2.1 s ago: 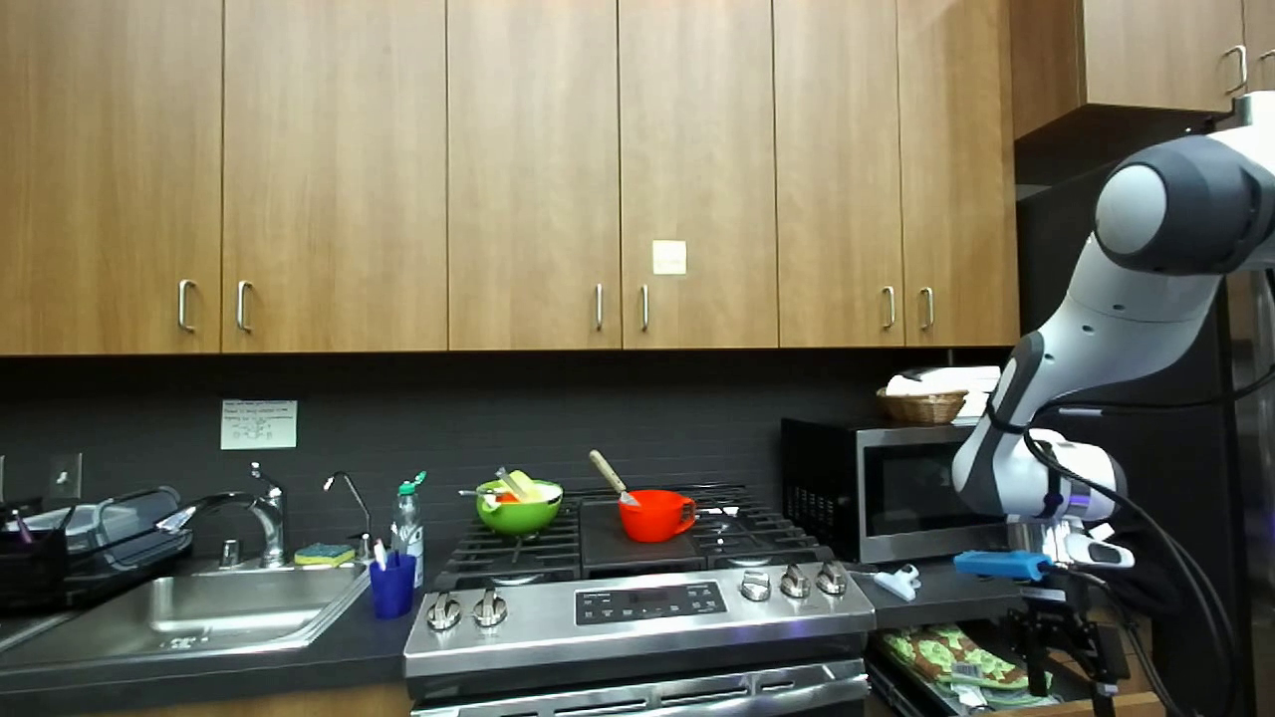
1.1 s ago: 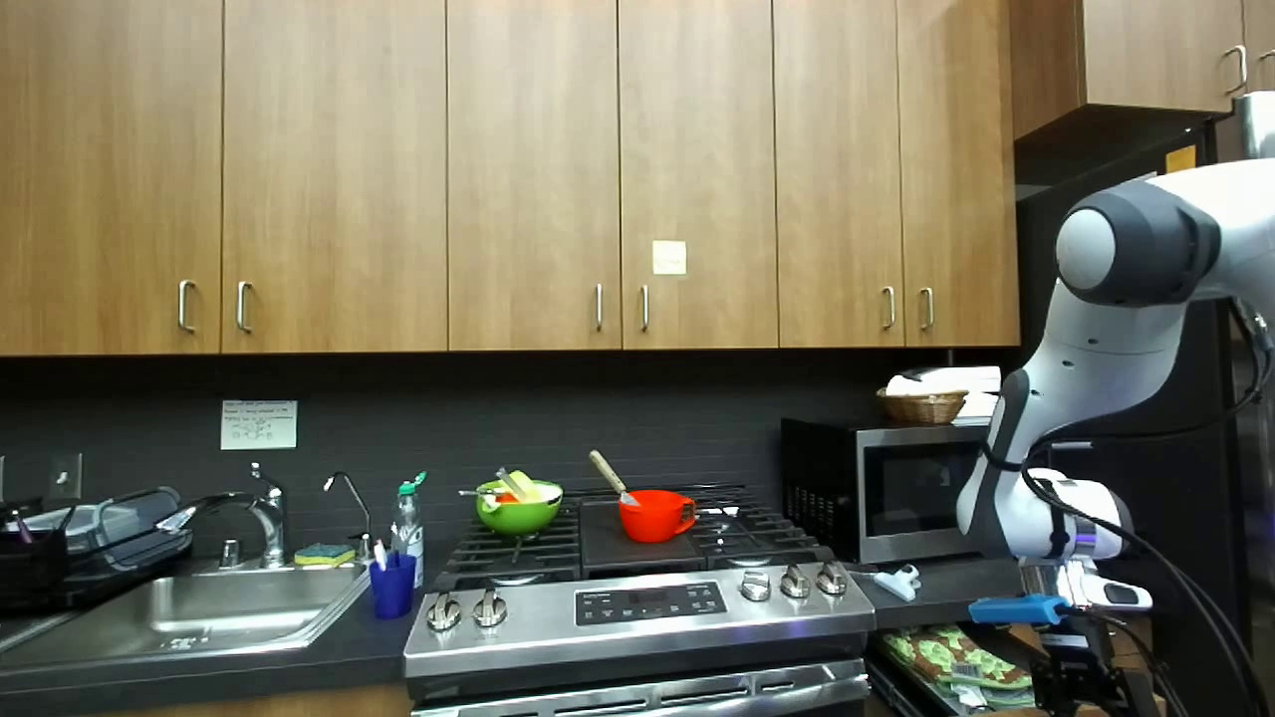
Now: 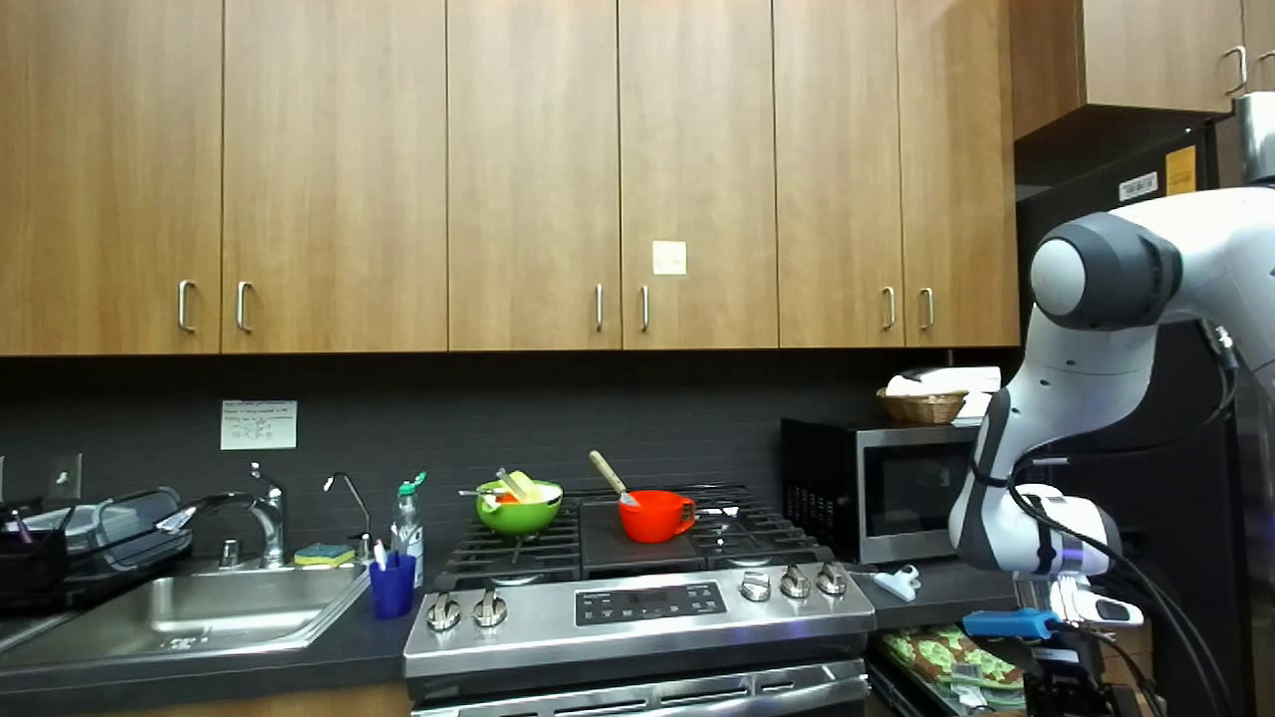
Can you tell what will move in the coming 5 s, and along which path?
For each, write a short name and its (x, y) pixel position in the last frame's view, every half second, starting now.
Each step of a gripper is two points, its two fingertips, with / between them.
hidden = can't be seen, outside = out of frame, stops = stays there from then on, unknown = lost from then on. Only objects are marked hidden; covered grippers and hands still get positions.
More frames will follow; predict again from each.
wooden drawer with metal handle: (1002, 685) (1002, 685) (994, 681) (991, 680) (986, 678) stops
gripper: outside outside outside outside/(1010, 715) outside/(1002, 708) (992, 696)/(963, 667) (987, 689)/(962, 660) (1052, 708)/(1012, 675) outside/(1015, 688) outside outside

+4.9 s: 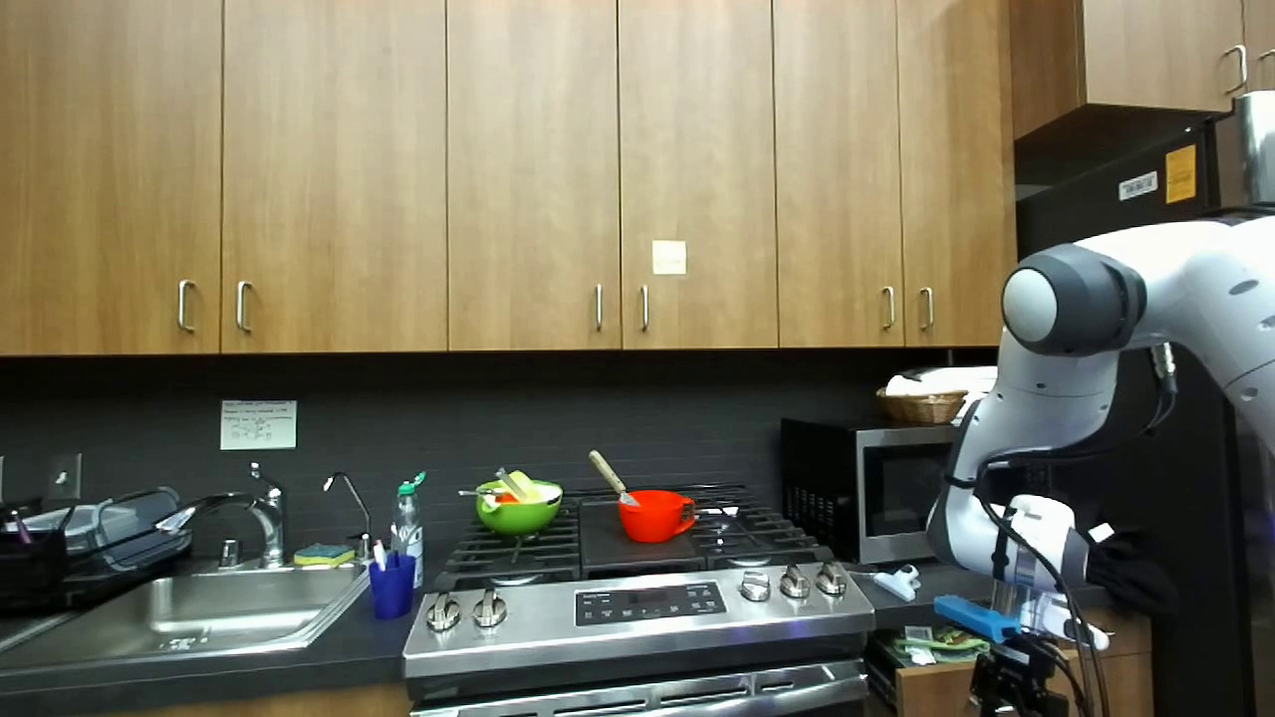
wooden drawer with metal handle: (976, 675) (976, 675) (969, 674) (944, 663) (939, 655) stops
gripper: outside outside outside outside/(933, 685) (942, 696)/(923, 666) (945, 702)/(930, 672) (938, 699)/(928, 672) (938, 698)/(927, 671) outside/(949, 688) outside/(978, 688) (972, 665)/(982, 635)

